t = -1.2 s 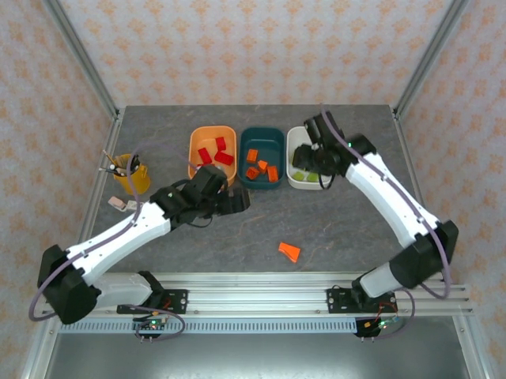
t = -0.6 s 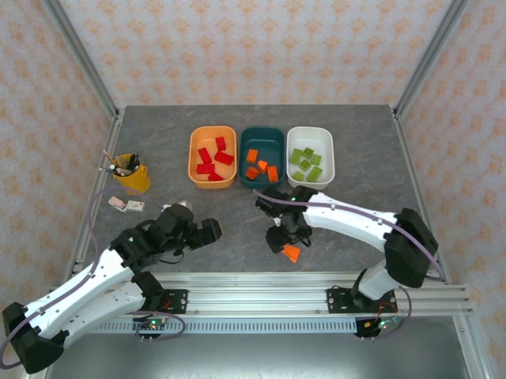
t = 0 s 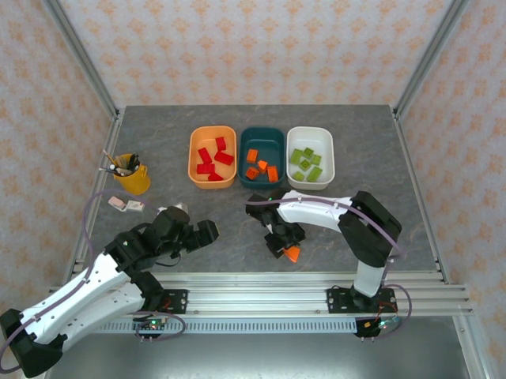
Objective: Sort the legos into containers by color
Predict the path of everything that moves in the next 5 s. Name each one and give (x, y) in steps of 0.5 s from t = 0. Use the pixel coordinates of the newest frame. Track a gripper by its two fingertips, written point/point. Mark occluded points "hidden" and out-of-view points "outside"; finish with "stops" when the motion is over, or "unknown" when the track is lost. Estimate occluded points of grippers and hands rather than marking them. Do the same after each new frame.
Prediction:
orange wedge-shaped lego: (289, 252) (290, 253) (279, 231) (262, 175) (262, 156) (266, 152) (269, 152) stops
robot's left gripper: (190, 241)/(215, 231) (191, 242)/(216, 232) (193, 235)/(218, 225) (197, 196)/(222, 182) (208, 170)/(232, 156) (214, 164)/(238, 152) (212, 160)/(237, 148) (179, 179)/(207, 168) (142, 194)/(174, 185) (132, 208)/(164, 203) (145, 187)/(173, 183)
robot's right gripper: (283, 254)/(296, 244) (287, 252)/(293, 247) (279, 233)/(284, 230) (259, 163)/(264, 162) (264, 146)/(268, 146) (264, 148)/(272, 148) (261, 142)/(273, 142) (299, 150)/(316, 153) (332, 168)/(364, 178) (347, 192)/(377, 200) (349, 180)/(376, 189)

